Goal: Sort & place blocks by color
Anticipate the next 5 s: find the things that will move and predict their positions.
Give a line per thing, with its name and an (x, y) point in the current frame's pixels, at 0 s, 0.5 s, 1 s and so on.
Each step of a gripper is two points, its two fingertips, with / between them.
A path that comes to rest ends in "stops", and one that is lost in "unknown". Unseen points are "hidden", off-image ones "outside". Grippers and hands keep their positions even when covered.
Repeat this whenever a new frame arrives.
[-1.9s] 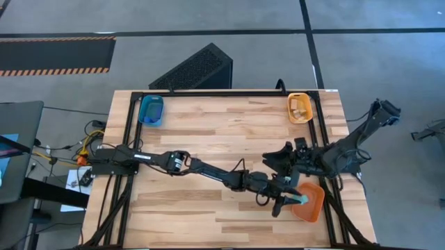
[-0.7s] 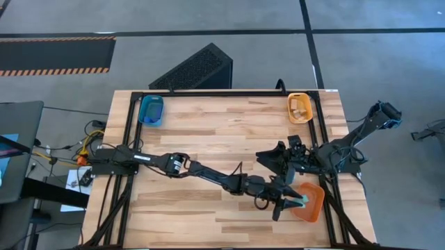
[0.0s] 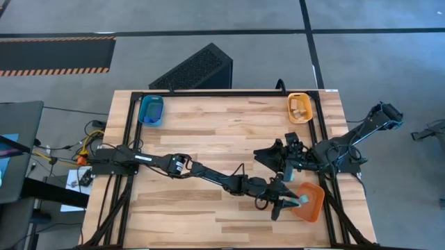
teal rectangular block: (296, 201) (297, 195) (298, 198) (299, 191) (297, 198) (296, 200) (296, 202) (277, 200) (270, 199) stops
robot's left gripper: (299, 199)/(299, 204) (300, 192)/(300, 197) (301, 195)/(301, 200) (302, 189)/(302, 194) (300, 193)/(301, 197) (300, 194)/(301, 198) (299, 195)/(300, 199) (300, 187)/(303, 191) (303, 187)/(303, 194) (291, 171)/(292, 176) (274, 169)/(275, 174)
robot's right gripper: (255, 157)/(254, 152) (255, 158)/(254, 153) (254, 156)/(252, 151) (255, 160)/(253, 154) (254, 158)/(253, 153) (254, 158)/(253, 153) (254, 158)/(253, 153) (253, 157)/(252, 152) (255, 156)/(254, 151) (274, 144)/(275, 139) (280, 143)/(284, 140)

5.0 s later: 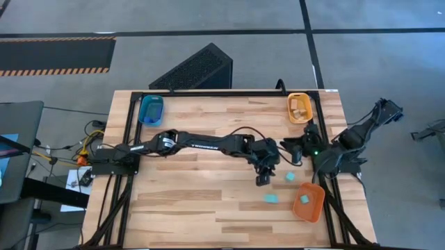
robot's left gripper: (274, 169)/(275, 174) (254, 166)/(253, 170) (240, 152)/(240, 155) (238, 149)/(238, 154) (241, 147)/(241, 155) (244, 146)/(245, 154) (247, 148)/(246, 157) (247, 149)/(247, 158) (246, 145)/(247, 155) stops
robot's right gripper: (280, 143)/(284, 140) (283, 147)/(289, 145) (283, 163)/(290, 161) (282, 177)/(291, 174) (282, 182)/(291, 178) (283, 185)/(291, 180) (286, 190)/(293, 182) (292, 189)/(297, 179) (293, 183)/(297, 173) (287, 172)/(292, 162) (292, 171)/(295, 161)

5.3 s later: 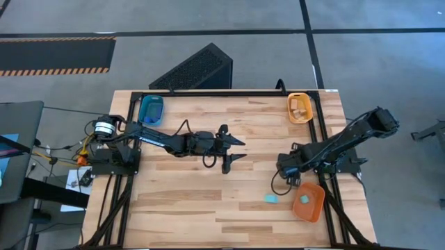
teal cube: hidden hidden (260, 147) (250, 144) (246, 151) (246, 153) (256, 164) (278, 187) (285, 194) stops
robot's left gripper: (246, 145)/(247, 155) (242, 143)/(245, 150) (244, 141)/(246, 144) (248, 138)/(247, 142) (251, 145)/(250, 147) (251, 148)/(250, 149) (252, 140)/(252, 141) (251, 138)/(251, 138) (251, 130)/(251, 130) (249, 126)/(251, 130) (247, 126)/(249, 132)
robot's right gripper: (290, 172)/(292, 162) (286, 171)/(287, 166) (260, 152)/(261, 146) (246, 145)/(248, 138) (244, 153)/(245, 145) (244, 155)/(245, 147) (244, 157)/(247, 143) (247, 156)/(251, 143) (259, 151)/(265, 141) (278, 174)/(287, 168) (281, 177)/(289, 172)

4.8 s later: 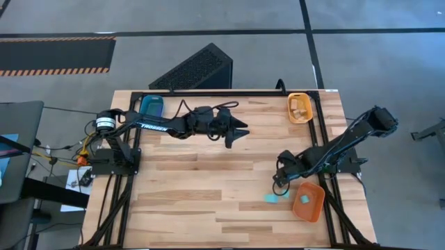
robot's left gripper: (248, 126)/(249, 131) (247, 127)/(249, 132) (246, 127)/(248, 133) (247, 129)/(248, 135) (246, 129)/(248, 135) (245, 132)/(247, 137) (245, 139)/(247, 146) (245, 140)/(247, 148) (245, 139)/(246, 147) (244, 136)/(246, 144) (244, 134)/(246, 140)
robot's right gripper: (280, 178)/(289, 173) (280, 176)/(289, 171) (285, 172)/(287, 171) (271, 174)/(272, 174) (281, 175)/(283, 174) (283, 182)/(291, 178) (283, 182)/(293, 179) (278, 185)/(287, 182) (283, 200)/(289, 191) (280, 192)/(282, 187) (281, 177)/(284, 174)

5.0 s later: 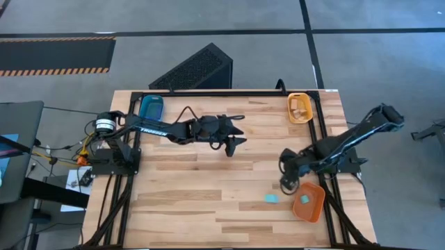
teal rectangular block: (270, 199) (270, 199) (270, 199) (270, 199) hidden hidden hidden (311, 200) hidden (311, 205) (311, 205)
robot's left gripper: (244, 133)/(246, 139) (243, 130)/(246, 136) (243, 129)/(246, 135) (243, 129)/(245, 136) (242, 130)/(244, 138) (242, 128)/(243, 136) (241, 125)/(243, 132) (243, 120)/(246, 127) (243, 111)/(243, 112) (216, 108)/(216, 108) (186, 115)/(186, 115)
robot's right gripper: (283, 178)/(286, 175) (308, 201)/(311, 197) (307, 209)/(315, 198) (276, 201)/(278, 187) (269, 208)/(270, 195) (267, 199)/(268, 193) (289, 191)/(290, 186) (314, 207)/(315, 202) (297, 206)/(304, 195) (250, 165)/(250, 163) (242, 124)/(242, 124)

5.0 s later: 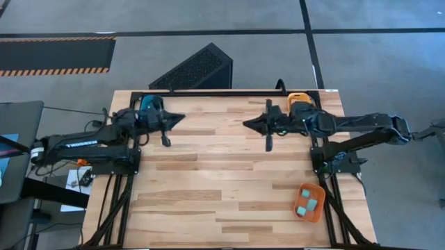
robot's left gripper: (186, 115)/(186, 115) (184, 118)/(184, 119) (181, 121)/(181, 121) (176, 125)/(176, 125) (181, 138)/(181, 138) (176, 130)/(176, 130) (174, 138)/(174, 138) (175, 145)/(175, 145) (174, 138)/(174, 138) (177, 144)/(177, 144) (175, 142)/(175, 142)
robot's right gripper: (242, 124)/(242, 124) (264, 130)/(264, 130) (272, 129)/(272, 129) (281, 136)/(281, 136) (282, 151)/(282, 151) (282, 149)/(282, 149) (282, 148)/(282, 148) (282, 151)/(281, 150) (280, 150)/(280, 149) (283, 154)/(282, 154) (283, 158)/(283, 158)

